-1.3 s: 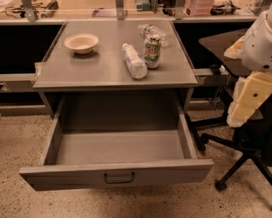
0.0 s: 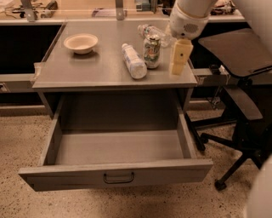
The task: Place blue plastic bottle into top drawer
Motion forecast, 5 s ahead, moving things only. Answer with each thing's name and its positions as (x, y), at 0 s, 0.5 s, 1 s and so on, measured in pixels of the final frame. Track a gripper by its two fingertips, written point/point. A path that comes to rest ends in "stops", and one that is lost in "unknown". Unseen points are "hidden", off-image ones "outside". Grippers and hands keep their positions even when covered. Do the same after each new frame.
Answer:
blue-labeled plastic bottle: (135, 62) (135, 62) (135, 62) (135, 62) (135, 62) (134, 61) (132, 63) (124, 65) (110, 65) (100, 67) (89, 66)
robot gripper: (175, 76)/(167, 38) (162, 71)/(157, 39) (150, 67)/(147, 40) (134, 65)/(136, 42) (124, 66)/(134, 48) (119, 70)/(133, 53) (118, 70)/(129, 58) (115, 69)/(120, 60) (102, 70)/(108, 61) (92, 73)/(98, 63) (82, 74)/(88, 63)

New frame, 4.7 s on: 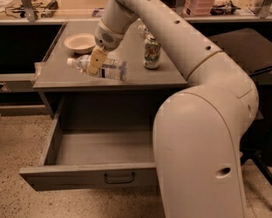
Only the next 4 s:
blue-labeled plastic bottle: (99, 67) (86, 71) (76, 86) (75, 95) (78, 110) (86, 128) (94, 138) (99, 142) (100, 141)
robot gripper: (91, 74)/(96, 63) (79, 79)/(84, 68) (68, 93)/(74, 83) (67, 102)/(72, 92) (71, 118)/(75, 107) (80, 135)/(83, 125) (88, 146)/(91, 135) (94, 150)/(97, 140) (95, 149)/(97, 139)

